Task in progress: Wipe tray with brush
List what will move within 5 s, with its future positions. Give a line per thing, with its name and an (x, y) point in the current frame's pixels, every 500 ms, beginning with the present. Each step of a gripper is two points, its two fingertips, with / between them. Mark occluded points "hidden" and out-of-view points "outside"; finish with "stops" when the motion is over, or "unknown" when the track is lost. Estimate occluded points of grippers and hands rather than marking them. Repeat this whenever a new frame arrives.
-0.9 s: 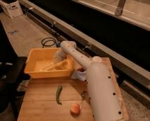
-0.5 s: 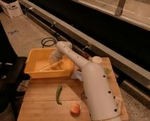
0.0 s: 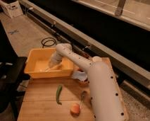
wooden-handled brush: (50, 68) (54, 65) (50, 64) (48, 66) (52, 65) (52, 64) (50, 66) (51, 67) (55, 65) (52, 66) (51, 68)
robot's right gripper: (51, 68)/(49, 66) (55, 64)/(54, 62) (52, 63)/(50, 61) (48, 66)/(46, 64) (55, 65)/(53, 63) (55, 63)/(53, 61) (50, 65)/(48, 63) (53, 69)/(51, 67) (58, 66)/(56, 64) (53, 65)/(51, 63) (49, 69)/(47, 67)

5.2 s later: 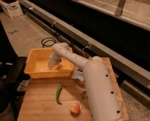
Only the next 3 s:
wooden-handled brush: (51, 69) (58, 68) (53, 66) (49, 67) (51, 67) (52, 64) (48, 67)
robot's right gripper: (51, 69)/(49, 67) (58, 68)/(56, 66) (53, 66)/(51, 64) (47, 68)/(45, 66) (54, 68)/(52, 66) (55, 64)/(53, 62) (48, 66)/(46, 64)

